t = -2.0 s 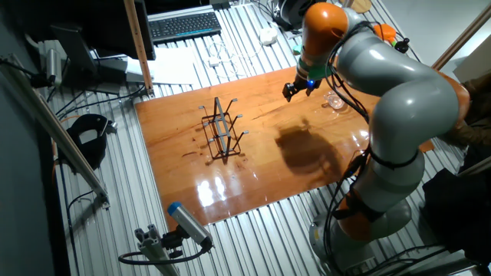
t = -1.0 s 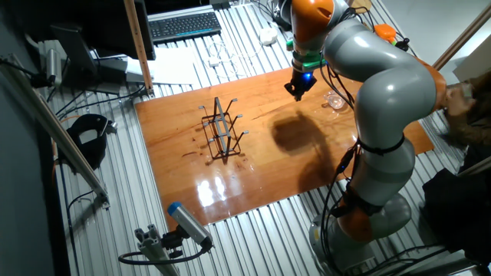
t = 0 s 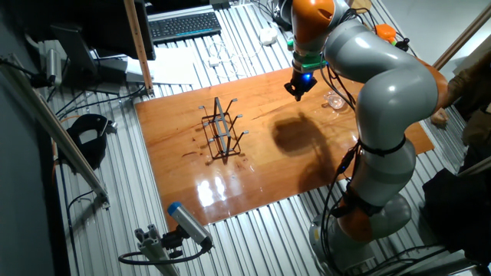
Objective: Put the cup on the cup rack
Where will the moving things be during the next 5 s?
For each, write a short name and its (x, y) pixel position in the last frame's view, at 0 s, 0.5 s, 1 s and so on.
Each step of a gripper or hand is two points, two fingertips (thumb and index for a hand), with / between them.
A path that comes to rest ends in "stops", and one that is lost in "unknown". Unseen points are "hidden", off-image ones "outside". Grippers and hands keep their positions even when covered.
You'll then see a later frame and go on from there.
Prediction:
clear plastic cup: (335, 100) (335, 100) (335, 100) (335, 100) (340, 103) (345, 106) (349, 108) (351, 106) (336, 93) (340, 107) (348, 122)
hand on the left: outside outside outside outside outside outside (354, 101)/(348, 94) (355, 101)/(351, 94) (347, 90)/(344, 83) (350, 106)/(346, 99) (357, 119)/(353, 112)
hand on the right: (445, 121)/(437, 123) (443, 120)/(437, 123) (444, 120)/(439, 123) outside outside outside (469, 123)/(462, 129) stops
gripper: (296, 99)/(296, 99) (296, 99)/(296, 99) (296, 99)/(296, 99) (296, 99)/(296, 99) (295, 100)/(301, 98) (301, 100)/(312, 97) (310, 98)/(320, 94) (320, 93)/(329, 89) (330, 85)/(339, 81) (321, 78)/(330, 74) (311, 84)/(321, 81)

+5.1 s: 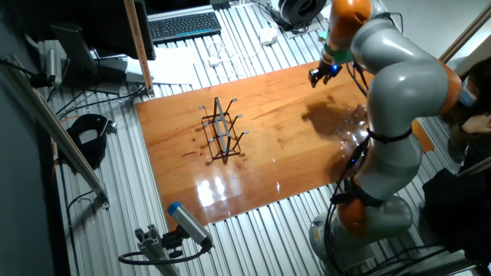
clear plastic cup: (350, 125) (345, 112) (338, 99) (338, 91) (339, 82) (340, 77) (342, 80) (344, 82) (346, 84) (346, 87) (344, 93)
hand on the left: (359, 122)/(355, 114) (353, 108)/(350, 100) (349, 98)/(346, 90) (350, 92)/(347, 85) (350, 83)/(347, 76) (348, 79)/(344, 72) outside outside outside outside (351, 92)/(345, 85)
gripper: (312, 86)/(322, 84) (319, 95)/(329, 92) (336, 102)/(345, 97) (343, 95)/(352, 90) (333, 87)/(342, 82) (320, 85)/(330, 82) (313, 95)/(323, 92) (309, 105)/(320, 102) (319, 103)/(329, 100) (321, 97)/(331, 94) (315, 91)/(325, 88)

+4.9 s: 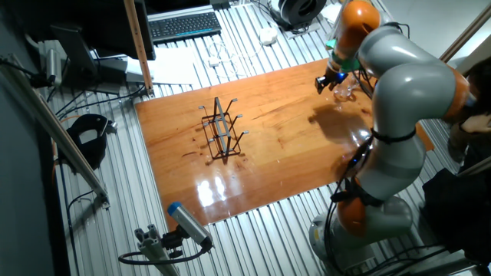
clear plastic cup: (344, 91) (345, 101) (347, 111) (340, 118) (338, 111) (340, 111) (340, 111) (339, 111) (339, 111) (328, 112) (315, 114)
hand on the left: (351, 90)/(345, 84) (352, 100)/(346, 93) (353, 110)/(346, 103) (349, 117)/(343, 109) (346, 113)/(341, 103) (347, 113)/(341, 102) outside outside outside (466, 80)/(461, 74) (461, 80)/(458, 74)
hand on the right: (469, 122)/(462, 127) (469, 122)/(462, 128) (469, 123)/(462, 128) (469, 123)/(462, 128) (469, 123)/(462, 128) (469, 123)/(462, 128) outside outside outside outside (466, 92)/(462, 86)
gripper: (317, 92)/(327, 89) (306, 96)/(316, 94) (311, 99)/(321, 96) (321, 98)/(331, 94) (332, 95)/(341, 91) (331, 97)/(338, 94) (332, 98)/(337, 96) (332, 98)/(335, 97) (327, 96)/(330, 95) (319, 96)/(323, 95) (308, 98)/(312, 98)

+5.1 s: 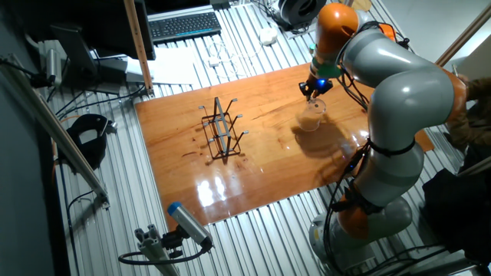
clear plastic cup: (312, 115) (313, 114) (314, 114) (311, 115) (299, 117) (287, 119) (276, 121) (265, 123) stops
gripper: (307, 99)/(311, 98) (307, 99)/(311, 98) (307, 99)/(311, 98) (305, 100)/(309, 99) (294, 101)/(298, 101) (284, 102)/(288, 103) (272, 106)/(277, 106) (268, 107)/(272, 108) stops

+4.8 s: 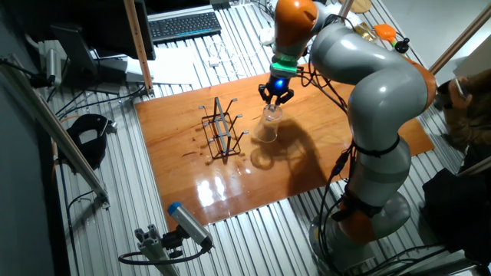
clear plastic cup: (268, 124) (261, 125) (255, 129) (250, 132) (247, 135) (247, 137) (246, 138) (246, 140) (245, 141) stops
gripper: (268, 107)/(273, 108) (263, 108)/(267, 110) (258, 112)/(263, 114) (254, 115)/(258, 117) (252, 119)/(256, 121) (251, 122)/(255, 124) (251, 123)/(255, 125) (252, 123)/(256, 125) (251, 123)/(256, 125) (248, 126)/(252, 128) (248, 127)/(251, 129)

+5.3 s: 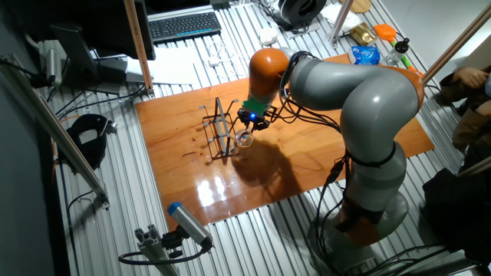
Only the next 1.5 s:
gripper: (247, 128)/(251, 130) (246, 127)/(252, 130) (245, 122)/(255, 127) (249, 119)/(260, 122)

